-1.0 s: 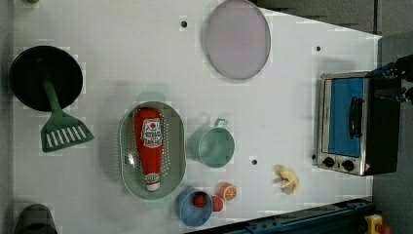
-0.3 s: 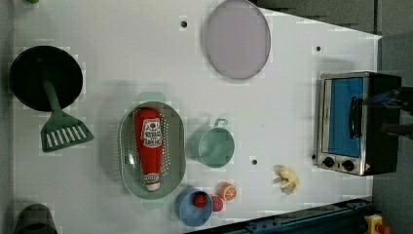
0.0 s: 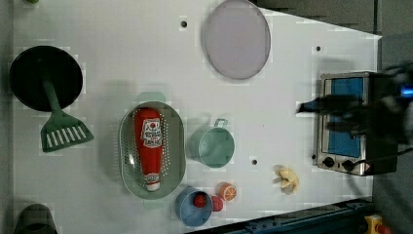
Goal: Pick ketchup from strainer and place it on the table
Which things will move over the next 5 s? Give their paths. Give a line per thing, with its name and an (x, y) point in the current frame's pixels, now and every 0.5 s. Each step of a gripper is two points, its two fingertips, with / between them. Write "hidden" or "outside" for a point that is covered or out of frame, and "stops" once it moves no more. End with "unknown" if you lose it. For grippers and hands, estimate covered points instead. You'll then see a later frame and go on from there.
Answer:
red ketchup bottle: (149, 145) (149, 145) (149, 145) (150, 144) (150, 147) (150, 151) (166, 152) (197, 145) (234, 134) (271, 123) (308, 112)
black robot gripper: (297, 111)/(325, 126) (190, 157)/(212, 162) (155, 159)/(178, 164) (148, 141)/(168, 144) (136, 140)/(158, 143) (136, 144)/(155, 146) (151, 142)/(169, 146) (179, 135)/(198, 138) (218, 124)/(237, 129) (258, 113)/(276, 119) (298, 102)/(314, 110)

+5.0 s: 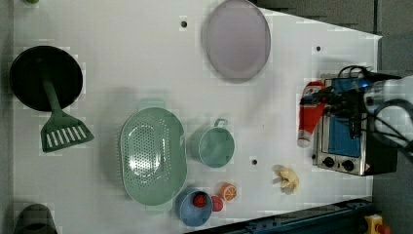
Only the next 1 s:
red ketchup bottle: (311, 111) (289, 118) (266, 126)
black robot gripper: (301, 101)/(318, 109) (293, 101)/(310, 112) (285, 101)/(303, 114)

